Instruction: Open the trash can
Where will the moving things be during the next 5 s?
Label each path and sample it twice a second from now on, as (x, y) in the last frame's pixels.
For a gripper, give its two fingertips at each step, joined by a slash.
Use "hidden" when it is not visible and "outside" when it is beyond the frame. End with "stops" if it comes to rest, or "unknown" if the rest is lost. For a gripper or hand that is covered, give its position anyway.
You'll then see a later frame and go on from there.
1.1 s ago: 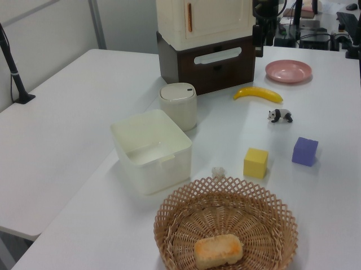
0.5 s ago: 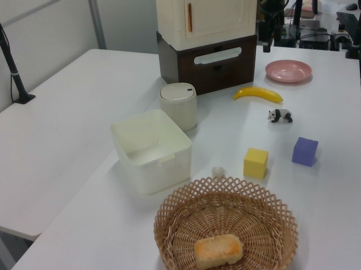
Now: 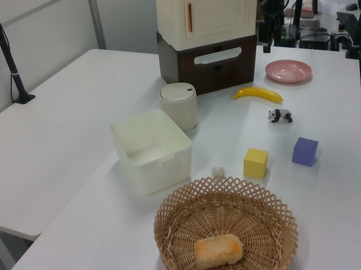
cream trash can lid: (175, 91) (175, 91) (175, 91) (175, 91) (175, 91) (175, 91) (175, 92) (175, 85) (164, 80) stops
gripper: (277, 42)/(267, 52) (278, 42)/(265, 53) (248, 60)/(236, 70) (207, 51)/(198, 56) (189, 62)/(185, 65) (186, 80)/(183, 83) (184, 91)/(182, 94) (187, 74)/(184, 76) (224, 54)/(219, 59) (260, 42)/(251, 53) (262, 46)/(253, 56)

